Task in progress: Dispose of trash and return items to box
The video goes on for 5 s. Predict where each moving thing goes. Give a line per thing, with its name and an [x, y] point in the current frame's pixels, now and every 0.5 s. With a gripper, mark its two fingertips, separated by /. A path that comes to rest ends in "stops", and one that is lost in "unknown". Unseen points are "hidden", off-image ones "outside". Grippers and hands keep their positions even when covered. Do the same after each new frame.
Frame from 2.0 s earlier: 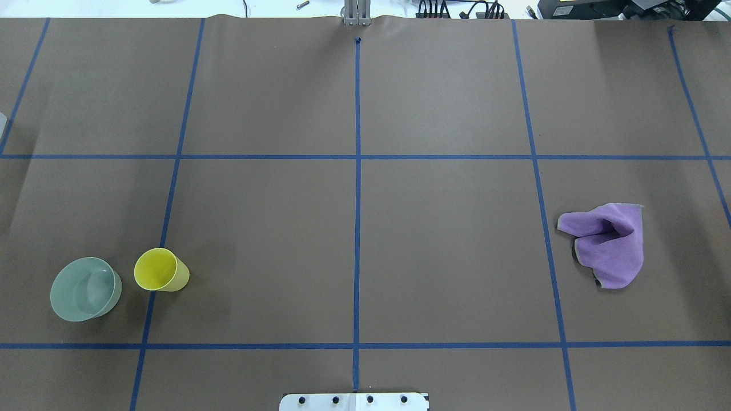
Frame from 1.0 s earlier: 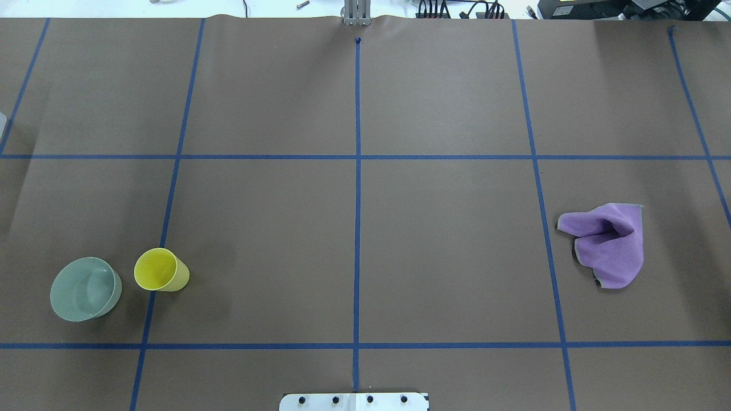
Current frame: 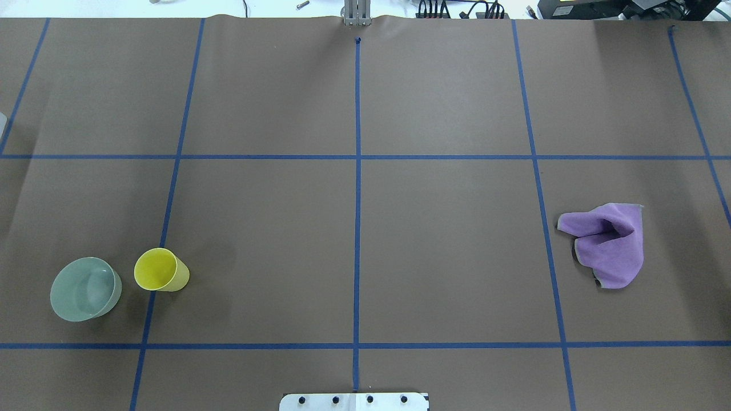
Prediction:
pale green bowl: [86, 289] [86, 289] [86, 289] [86, 289] [86, 289] [86, 289] [86, 289] [79, 287] [72, 285] [52, 269] [22, 240]
robot's left gripper: outside outside outside outside outside outside/[10, 205] [23, 262]/[65, 253] [40, 286]/[79, 280] [62, 292]/[65, 292] [25, 280]/[26, 279] outside

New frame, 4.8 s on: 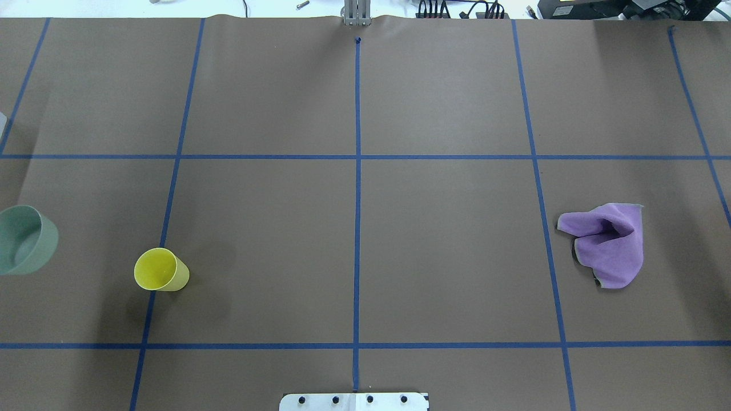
robot's right gripper: outside outside outside outside outside outside outside outside outside outside [658, 206]/[695, 201]

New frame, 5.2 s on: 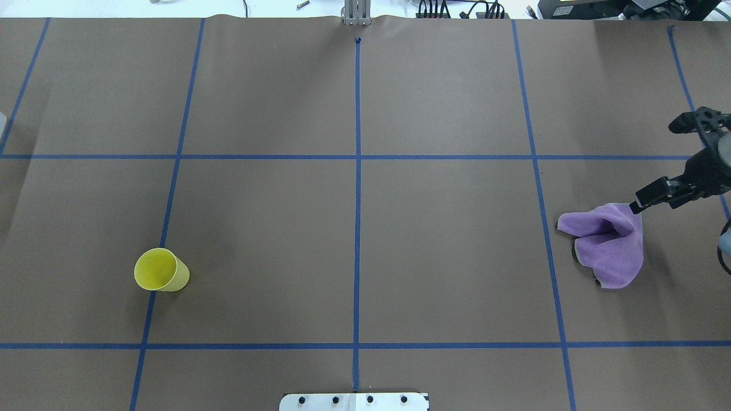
purple cloth: [608, 242] [599, 244] [590, 246] [578, 249] [572, 246] [589, 219] [616, 193] [639, 177] [651, 174] [662, 173] [694, 172]
robot's left gripper: outside outside outside outside outside/[25, 89] [61, 169]/[111, 149] [82, 222]/[129, 207] [104, 259]/[150, 244] [111, 276]/[157, 262] [122, 288]/[158, 277] [152, 280]/[153, 280]
robot's right gripper: [634, 211]/[670, 206] [600, 226]/[634, 222] [583, 237]/[614, 236] [584, 239]/[591, 239] [578, 230]/[580, 231] [598, 204]/[600, 205] [632, 176]/[634, 176] [658, 158]/[660, 159] [670, 156]/[672, 157] [684, 155]/[685, 156] [721, 156]/[723, 157]

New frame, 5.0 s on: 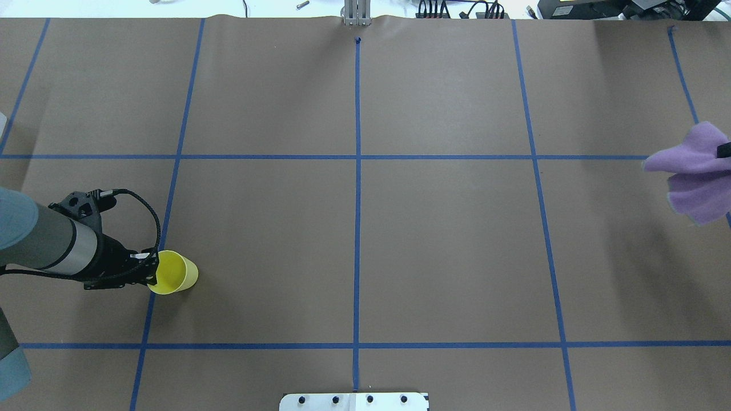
yellow cup: [171, 273] [170, 251] [132, 201] [101, 162] hidden hidden hidden hidden hidden hidden hidden
purple cloth: [698, 172] [724, 172] hidden hidden hidden hidden hidden hidden hidden hidden hidden
robot's left gripper: [153, 280]/[154, 279] [150, 264]/[151, 263] [125, 208]/[126, 208] [53, 161]/[54, 160] outside outside outside outside outside outside outside
robot's right gripper: [727, 156]/[729, 156] outside outside outside outside outside outside outside outside outside outside

